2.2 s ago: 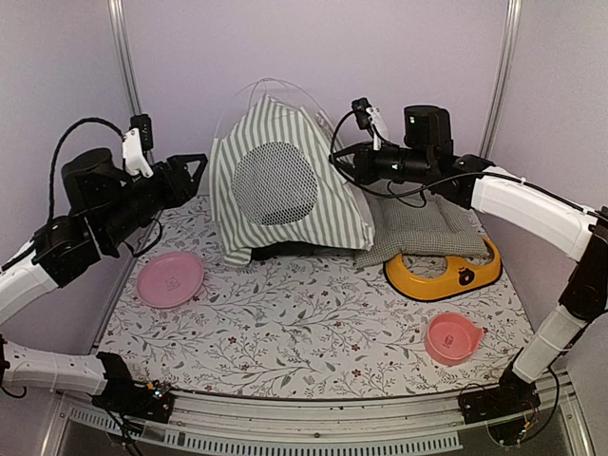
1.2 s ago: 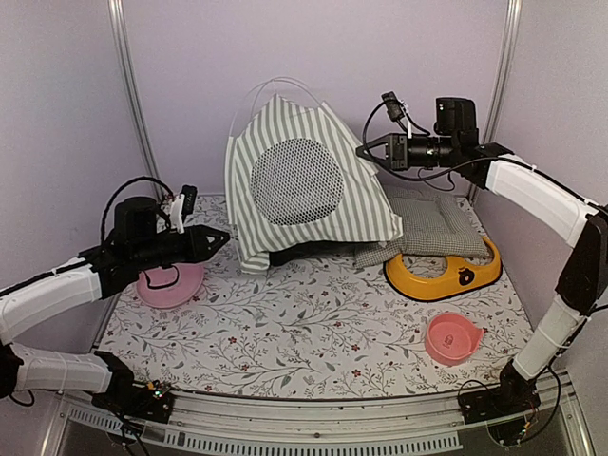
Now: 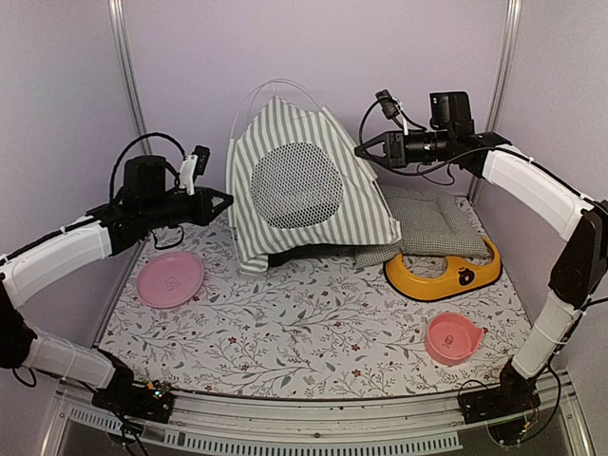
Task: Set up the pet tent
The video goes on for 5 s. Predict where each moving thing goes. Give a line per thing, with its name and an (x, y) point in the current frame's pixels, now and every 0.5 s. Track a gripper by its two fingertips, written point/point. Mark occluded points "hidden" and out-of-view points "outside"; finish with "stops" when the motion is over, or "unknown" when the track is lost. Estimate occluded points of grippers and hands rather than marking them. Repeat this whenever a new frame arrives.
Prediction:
striped pet tent: (302, 186) (285, 193) (279, 188) (281, 187) stops
robot's left gripper: (230, 199)/(230, 199) (216, 183)/(217, 183) (244, 177)/(245, 177) (252, 181)/(253, 181) (253, 182)/(255, 182) (255, 183)/(256, 183) (255, 184)/(256, 184) (255, 184)/(256, 184) (256, 185)/(257, 185) (257, 186)/(258, 186) (261, 187)/(262, 187)
robot's right gripper: (355, 152)/(356, 152) (349, 140)/(365, 136) (294, 188)/(305, 182) (256, 229)/(262, 228) (250, 237)/(257, 237) (252, 234)/(259, 235) (253, 234)/(260, 235) (254, 234)/(261, 234) (256, 234)/(262, 235) (265, 233)/(272, 234) (258, 245)/(264, 245)

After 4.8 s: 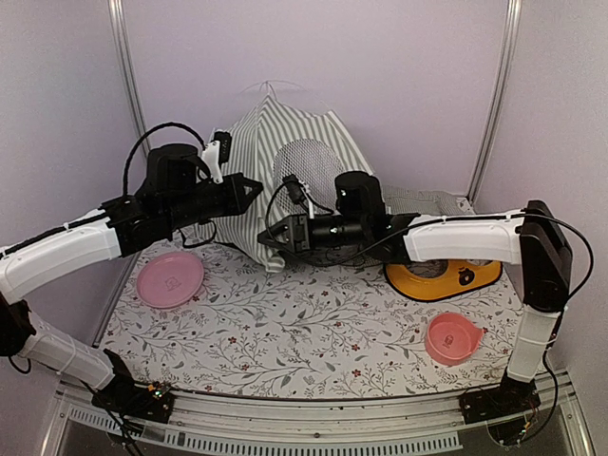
striped pet tent: (285, 188) (287, 188) (290, 188) (292, 186) (295, 180) (293, 175) stops
robot's left gripper: (259, 187)/(260, 187) (261, 187)/(262, 187) (263, 184)/(265, 184) (260, 182)/(261, 182) (233, 196)/(250, 195) (217, 249)/(231, 254) (225, 242)/(241, 251) (238, 235)/(253, 243) (242, 236)/(255, 241) (243, 234)/(253, 238) (250, 237)/(251, 238)
robot's right gripper: (259, 240)/(265, 241) (258, 245)/(264, 245) (257, 242)/(258, 242) (253, 239)/(253, 239) (250, 222)/(250, 222) (243, 207)/(243, 207) (243, 202)/(243, 202) (244, 201)/(244, 201) (244, 201)/(244, 201) (244, 201)/(244, 201) (249, 201)/(249, 201)

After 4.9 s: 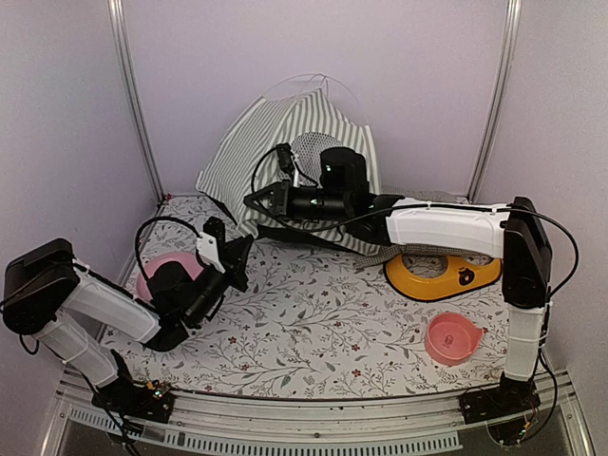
robot's left gripper: (250, 237)/(251, 237) (251, 245)/(252, 246) (254, 254)/(255, 255) (254, 259)/(255, 260) (253, 262)/(254, 262) (253, 265)/(253, 265) (252, 267)/(253, 267) (252, 269)/(253, 270) (252, 270)/(253, 271) (251, 268)/(252, 268) (250, 265)/(254, 269)
robot's right gripper: (247, 202)/(247, 202) (257, 205)/(257, 205) (258, 211)/(258, 211) (259, 215)/(259, 215) (259, 217)/(259, 217) (260, 220)/(260, 220) (261, 222)/(261, 222) (264, 228)/(264, 228) (263, 231)/(263, 231) (261, 233)/(261, 233) (261, 236)/(261, 236)

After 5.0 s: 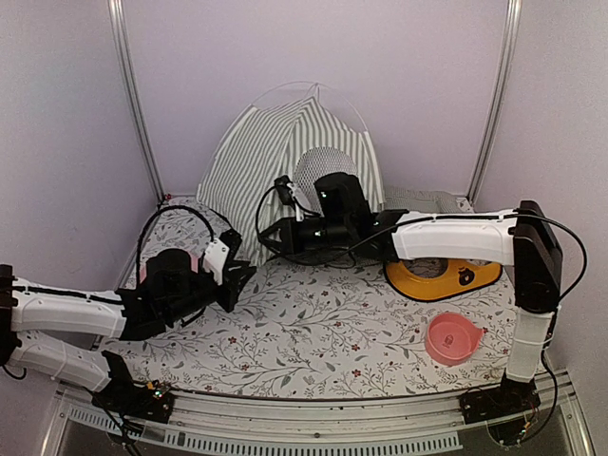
striped pet tent: (293, 184) (284, 206) (280, 217) (280, 216) (280, 203) (278, 170) (264, 176) (255, 210) (255, 210) (254, 209) (262, 202)
robot's left gripper: (248, 263)/(254, 269) (182, 217)/(210, 217) (182, 206)/(208, 204) (200, 215)/(223, 215) (225, 189)/(227, 189) (207, 137)/(208, 138) (187, 133)/(197, 140) (184, 153)/(210, 154) (237, 212)/(270, 209) (259, 206)/(291, 200) (268, 190)/(269, 190)
robot's right gripper: (262, 237)/(262, 237) (266, 242)/(286, 239) (316, 194)/(342, 191) (336, 213)/(362, 207) (333, 191)/(333, 191) (315, 164)/(336, 152) (377, 147)/(405, 142) (361, 177)/(389, 173) (358, 185)/(385, 180) (365, 187)/(391, 182) (365, 186)/(391, 181)

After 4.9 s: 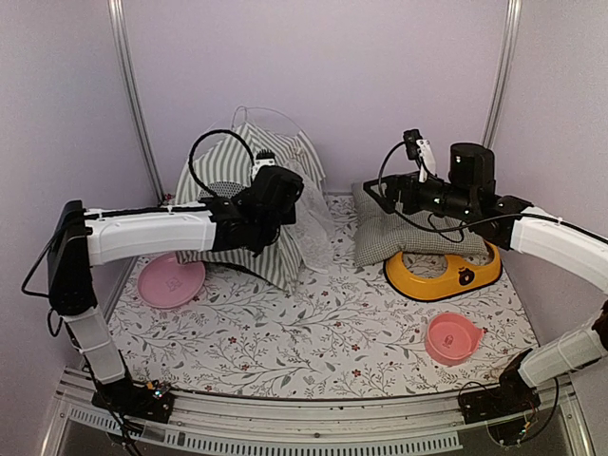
striped pet tent: (254, 205) (287, 193) (276, 204) (261, 214) stops
checkered cushion: (413, 224) (413, 224) (413, 224) (413, 224) (413, 224) (413, 224) (409, 220) (409, 210) (391, 236) (364, 295) (339, 344)
robot's left gripper: (268, 195)/(271, 195) (241, 166)/(242, 166) (218, 199)/(219, 199) (206, 196)/(210, 198) (182, 186)/(209, 191) (189, 172)/(220, 178) (214, 197)/(243, 202) (223, 212)/(250, 213) (230, 218)/(254, 215) (232, 267)/(252, 271) (223, 322)/(245, 323)
robot's right gripper: (365, 187)/(391, 181) (365, 177)/(392, 173) (364, 181)/(390, 177) (374, 208)/(405, 207) (397, 213)/(428, 214) (402, 208)/(430, 210) (412, 218)/(414, 218) (424, 183)/(424, 183) (426, 173)/(426, 173) (381, 300)/(381, 300) (337, 326)/(367, 319)

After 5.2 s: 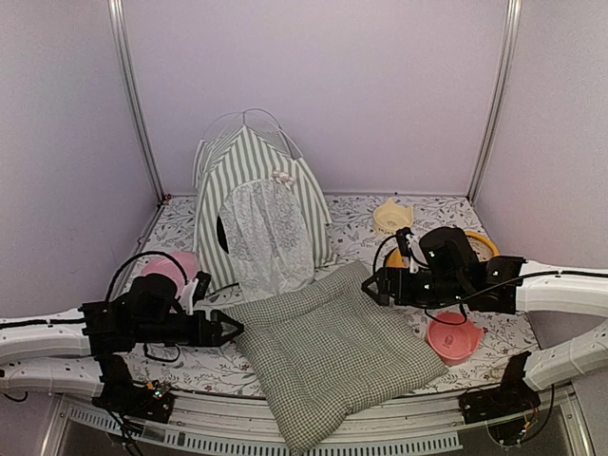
checkered cushion: (331, 349) (331, 349) (330, 349) (332, 354) (331, 364) (330, 370) (337, 360) (349, 342) (384, 283) (388, 278) (392, 274)
robot's left gripper: (222, 330)/(243, 329) (227, 342)/(250, 340) (247, 341)/(253, 340) (274, 324)/(275, 323) (289, 326)/(289, 325) (290, 326)/(291, 326) (282, 317)/(290, 314) (241, 289)/(267, 281) (259, 280)/(295, 274) (270, 290)/(307, 282) (284, 282)/(291, 280)
robot's right gripper: (361, 289)/(391, 290) (367, 294)/(396, 295) (363, 300)/(367, 300) (319, 303)/(321, 303) (284, 341)/(305, 332) (276, 347)/(305, 334) (298, 339)/(299, 339) (324, 309)/(325, 309) (376, 244)/(376, 244) (379, 240)/(380, 240) (386, 235)/(387, 235)

